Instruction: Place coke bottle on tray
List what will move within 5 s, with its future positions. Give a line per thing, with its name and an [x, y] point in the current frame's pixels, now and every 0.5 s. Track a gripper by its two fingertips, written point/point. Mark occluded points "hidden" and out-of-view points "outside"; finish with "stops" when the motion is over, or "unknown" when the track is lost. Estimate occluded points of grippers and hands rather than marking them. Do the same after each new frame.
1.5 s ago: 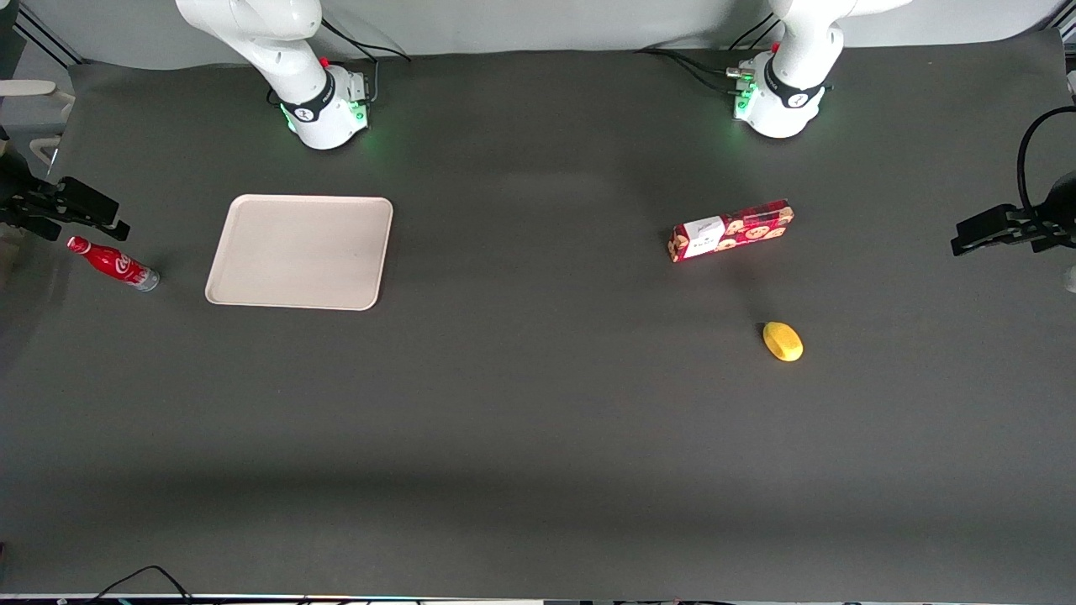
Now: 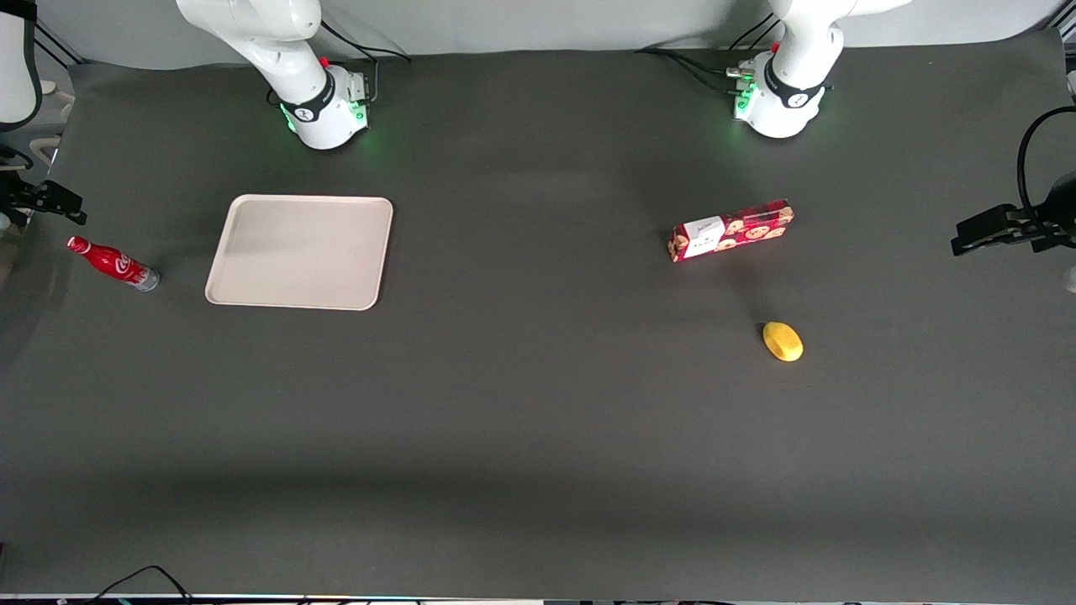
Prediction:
red coke bottle: [118, 266] [118, 266] [118, 266] [118, 266] [118, 266] [118, 266] [114, 266] [103, 268] [86, 268] [51, 269] [72, 244]
gripper: [29, 223]/[83, 222] [51, 227]/[102, 224] [53, 238]/[104, 235] [56, 243]/[107, 241] [64, 245]/[107, 244] [72, 255]/[108, 254] [67, 252]/[102, 251] [80, 261]/[98, 261] [72, 258]/[91, 258] [3, 253]/[25, 252] [0, 224]/[24, 224]

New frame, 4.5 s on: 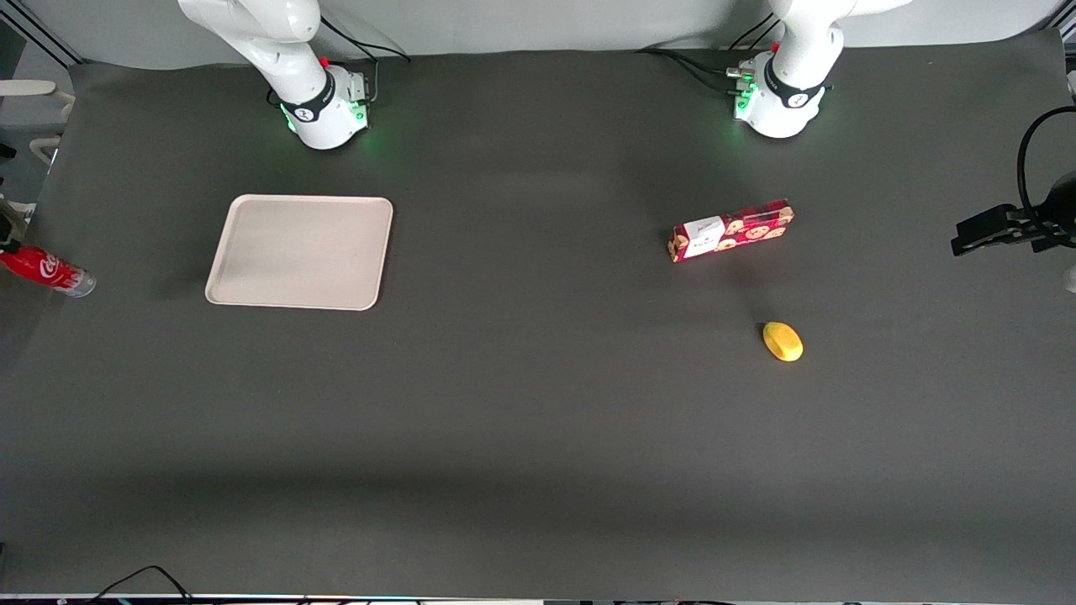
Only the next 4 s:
red coke bottle: [47, 269] [73, 242] [164, 242] [207, 248] [226, 257] stops
gripper: outside/[20, 250] [9, 222]/[33, 223] [120, 225]/[139, 225] [185, 234]/[202, 234] [190, 239]/[206, 239] [190, 246]/[205, 246] [177, 246]/[212, 246] [112, 246]/[166, 244] [46, 226]/[112, 223]

